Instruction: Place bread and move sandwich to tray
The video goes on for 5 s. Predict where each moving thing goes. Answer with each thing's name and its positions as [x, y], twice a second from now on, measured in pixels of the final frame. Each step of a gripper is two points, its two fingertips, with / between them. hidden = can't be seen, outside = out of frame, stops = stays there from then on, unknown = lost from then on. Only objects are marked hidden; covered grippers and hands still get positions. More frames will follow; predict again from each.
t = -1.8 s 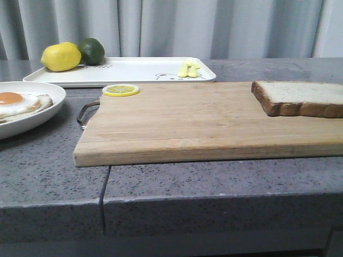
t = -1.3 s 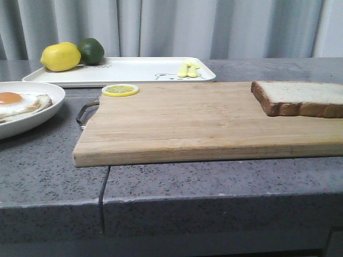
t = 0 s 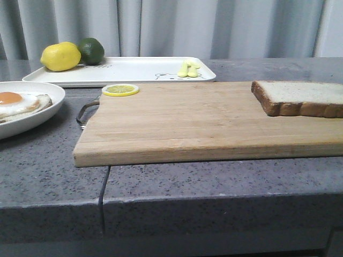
white bread slice: [305, 99] [305, 99] [305, 99] [305, 99] [305, 99] [298, 82] [236, 53] [98, 33] [12, 62] [4, 82] [4, 87]
robot's right gripper: outside outside outside outside outside outside [285, 24]/[289, 31] [143, 10]/[147, 18] [30, 56]/[38, 64] [27, 64]/[42, 79] [33, 61]/[56, 81]

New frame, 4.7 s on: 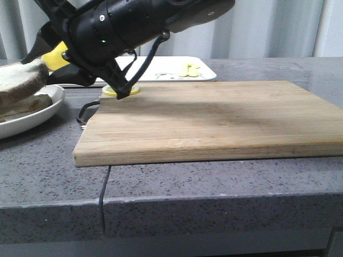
white bread slice: [4, 85] [4, 88] [4, 90] [4, 90] [4, 90] [4, 90] [5, 90] [29, 68] [70, 58] [114, 52] [132, 53]
round white plate: [5, 109] [5, 109] [5, 109] [5, 109] [5, 109] [5, 109] [6, 109] [24, 86] [63, 72] [105, 62] [122, 62]
bread slice with fried egg: [10, 107] [10, 107] [10, 107] [10, 107] [10, 107] [10, 107] [10, 107] hidden hidden [126, 58] [127, 61]
robot's left gripper: outside outside outside outside outside outside outside outside [28, 41]/[29, 41] [82, 49]/[83, 48] [86, 66]/[87, 65]
robot's right gripper: [25, 63]/[45, 81] [45, 58]/[66, 76] [61, 36]/[61, 36] [56, 12]/[56, 12] [53, 15]/[53, 15] [51, 16]/[51, 16] [51, 16]/[51, 16] outside outside outside outside

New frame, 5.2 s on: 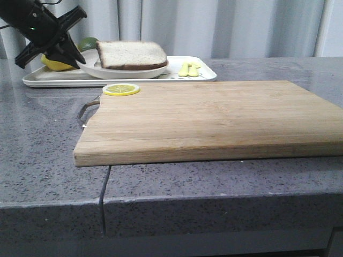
robot's left gripper: [86, 66]/[88, 64] [76, 59]/[82, 55] [57, 0]/[57, 0] outside outside outside outside outside outside outside outside

